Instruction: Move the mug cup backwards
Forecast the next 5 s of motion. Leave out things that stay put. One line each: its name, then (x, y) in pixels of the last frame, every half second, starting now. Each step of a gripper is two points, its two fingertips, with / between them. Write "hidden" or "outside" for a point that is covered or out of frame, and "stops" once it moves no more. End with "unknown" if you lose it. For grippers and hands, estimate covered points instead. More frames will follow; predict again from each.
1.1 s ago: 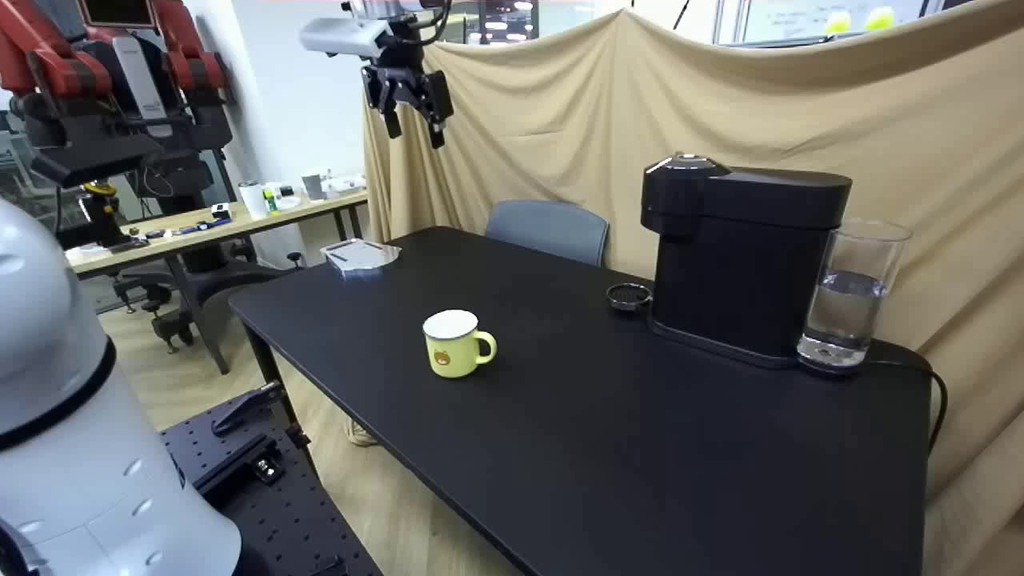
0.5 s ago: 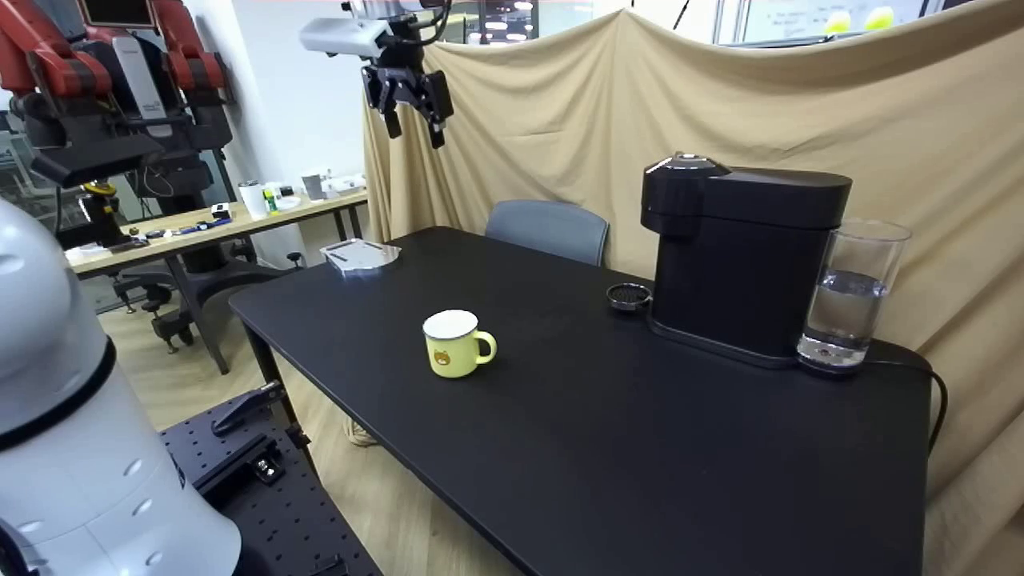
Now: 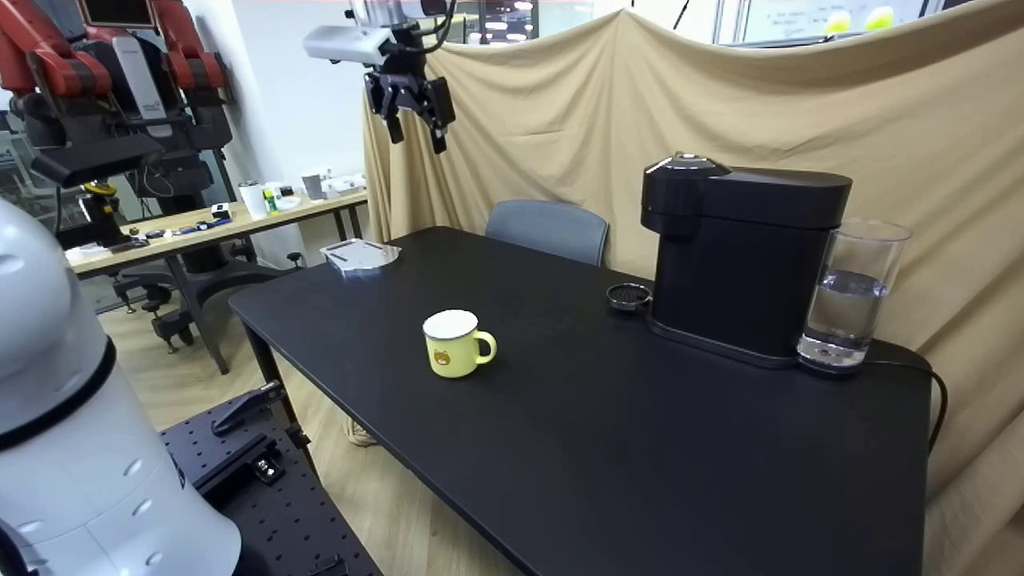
gripper: (440, 151)/(401, 142) (461, 196)/(423, 188) (468, 227)/(432, 220) (467, 251)/(430, 244) (460, 297)/(424, 287) (451, 298)/(415, 288) (436, 308)/(401, 296) (433, 322)/(399, 309) (441, 332)/(407, 318) (442, 339)/(424, 332) (438, 336)/(434, 335)

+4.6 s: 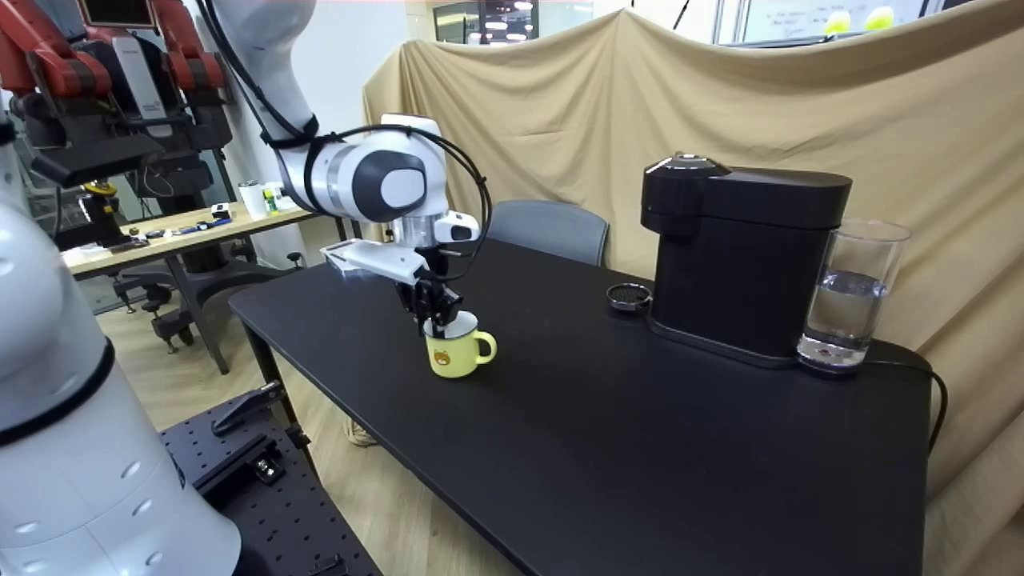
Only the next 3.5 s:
yellow mug: (456, 344) (460, 344) (476, 332) (518, 296) (530, 290) (527, 299) stops
gripper: (441, 339)/(427, 333) (438, 336)/(434, 334) (458, 324)/(453, 323) (502, 282)/(498, 281) (512, 281)/(507, 280) (506, 293)/(502, 292) (507, 298)/(500, 297) (521, 285)/(494, 282)

